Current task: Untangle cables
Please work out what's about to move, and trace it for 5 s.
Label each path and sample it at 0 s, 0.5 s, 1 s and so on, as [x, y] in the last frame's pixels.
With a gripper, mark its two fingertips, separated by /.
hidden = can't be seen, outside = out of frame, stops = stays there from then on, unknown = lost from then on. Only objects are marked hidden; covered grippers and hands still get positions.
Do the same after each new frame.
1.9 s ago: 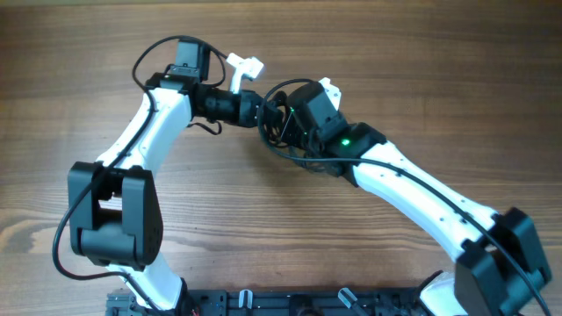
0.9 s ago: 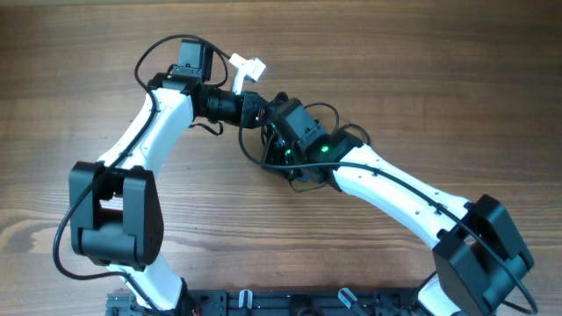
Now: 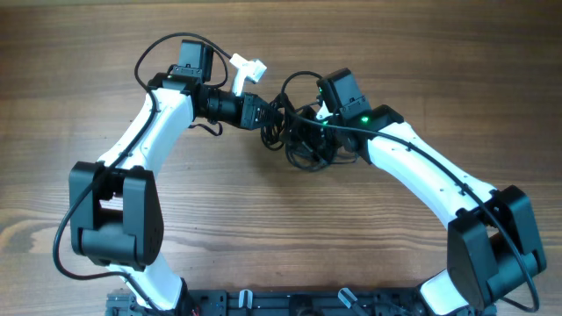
robot's left gripper: [280, 117]/[281, 118] [284, 119]/[284, 119] [284, 120]/[284, 120] [286, 121]/[286, 122] [288, 122]/[289, 123] [291, 121]/[291, 122] [283, 115]/[284, 115] [282, 116]/[282, 115] stops
robot's right gripper: [280, 139]/[289, 148] [286, 130]/[294, 142] [283, 125]/[291, 139] [275, 134]/[282, 146] [280, 139]/[282, 142] [291, 136]/[292, 136] [301, 124]/[302, 125] [296, 142]/[297, 143] [276, 166]/[277, 166] [270, 177]/[282, 185] [292, 152]/[300, 160]

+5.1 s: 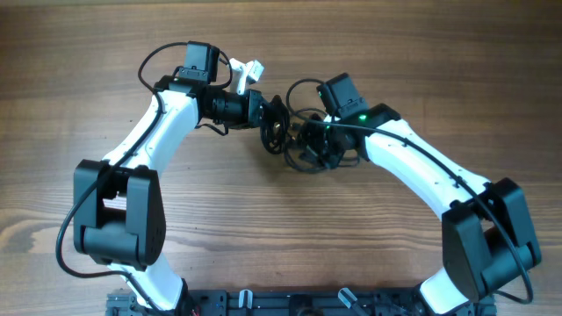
robot's right gripper: [290, 146]/[299, 154] [283, 134]/[290, 143] [283, 134]/[287, 140] [283, 135]/[287, 140] [278, 139]/[282, 145] [277, 140]/[281, 146] [276, 140]/[280, 147] [277, 143]/[277, 143] [284, 146]/[285, 147] [288, 148]/[289, 148] [273, 185]/[274, 185]

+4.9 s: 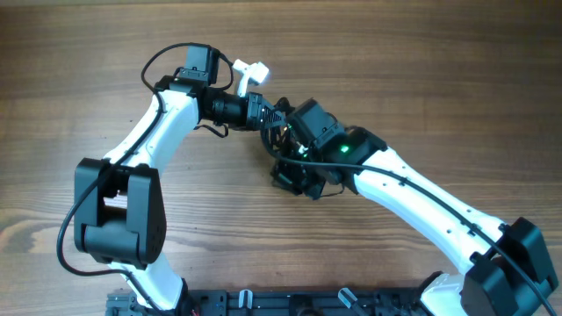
robot's right gripper: [274, 184]/[274, 184] [309, 149]/[309, 149] [294, 134]/[306, 147] [278, 137]/[286, 150] [280, 140]/[280, 140] [298, 135]/[298, 135] [268, 183]/[269, 183] [298, 136]/[298, 137] [285, 147]/[285, 148] [277, 168]/[277, 168] [315, 133]/[323, 135]

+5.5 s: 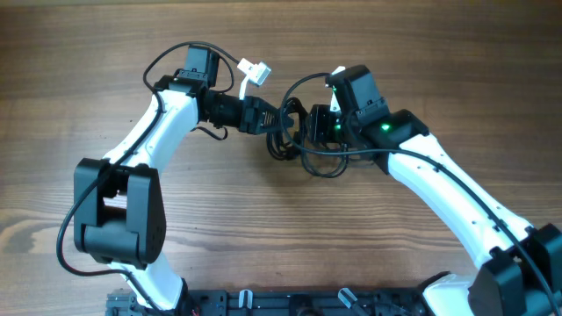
thick coiled black cable: [285, 131] [286, 132] [287, 133] [286, 132] [286, 131] [289, 129] [302, 124] [299, 126] [288, 131] [282, 142] [282, 142]
thin black cable: [328, 151] [328, 154] [328, 156] [328, 155] [328, 154] [332, 154] [346, 157] [342, 170] [329, 174] [321, 183] [321, 183]
robot's left gripper: [291, 122]/[291, 122] [291, 122]/[291, 122] [291, 123]/[292, 123] [291, 123]/[291, 123] [291, 123]/[291, 123] [290, 123]/[290, 123] [270, 114]/[271, 114] [269, 114]/[274, 115] [267, 119]/[276, 119] [263, 118]/[274, 118] [267, 124]/[280, 125]
robot's right gripper: [307, 121]/[323, 122] [300, 131]/[314, 131] [300, 145]/[311, 143] [304, 137]/[319, 137] [295, 148]/[311, 146] [304, 147]/[305, 147] [331, 144]/[332, 144] [318, 142]/[318, 142] [309, 143]/[309, 143] [301, 145]/[301, 145] [300, 146]/[302, 145]

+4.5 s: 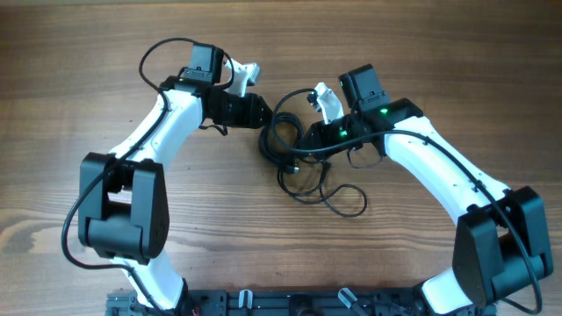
thick coiled black cable: [282, 142] [282, 142] [282, 142] [284, 141] [287, 143] [286, 140] [278, 135] [287, 138] [295, 142] [296, 142] [295, 137]
thin black cable: [321, 183] [321, 183] [321, 183] [325, 182] [336, 177] [345, 168] [336, 164] [341, 169] [345, 172] [346, 174] [346, 168]
robot's left gripper: [263, 118]/[274, 118] [267, 124]/[280, 125] [263, 124]/[278, 125] [269, 128]/[270, 128] [264, 127]/[264, 127] [264, 124]/[264, 124] [257, 121]/[257, 121] [269, 122]/[269, 122] [280, 125]/[280, 125] stops
robot's right gripper: [301, 145]/[301, 145] [300, 146]/[302, 145] [300, 148]/[311, 146] [296, 165]/[309, 163] [330, 168]/[331, 168] [342, 156]/[344, 156] [314, 109]/[334, 111] [281, 117]/[290, 122] [286, 123]/[293, 129] [289, 126]/[290, 126] [298, 116]/[298, 116]

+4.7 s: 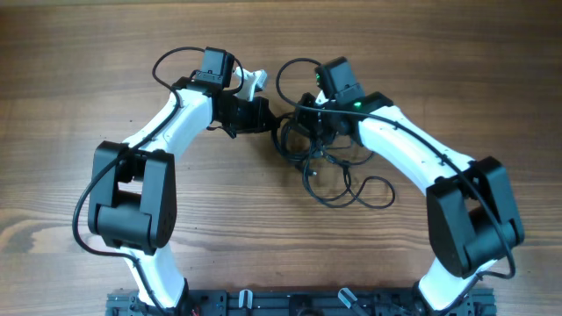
thick coiled black cable: [295, 141] [295, 133] [296, 125] [296, 124] [295, 124] [291, 124] [285, 124] [292, 124] [301, 126] [307, 126] [317, 124]
thin black cable: [345, 174] [347, 163] [349, 153] [352, 151] [355, 151] [352, 147] [345, 140] [351, 147] [360, 157] [363, 159] [368, 158]
robot's left gripper: [277, 125]/[277, 125] [275, 122]/[275, 122] [274, 121]/[275, 121] [274, 121]/[274, 121] [274, 121]/[274, 121] [261, 122]/[261, 122] [256, 121]/[256, 121] [274, 123]/[274, 123] [285, 124]/[285, 124] [291, 126]/[291, 126] [286, 126]/[287, 126]
robot's right gripper: [291, 123]/[291, 124] [303, 110]/[303, 110] [324, 90]/[325, 90] [336, 83]/[336, 83] [379, 114]/[379, 115] [423, 131]/[423, 131] [377, 127]/[390, 135] [306, 126]/[320, 127] [294, 129]/[306, 127] [302, 124]/[302, 124] [325, 90]/[325, 90]

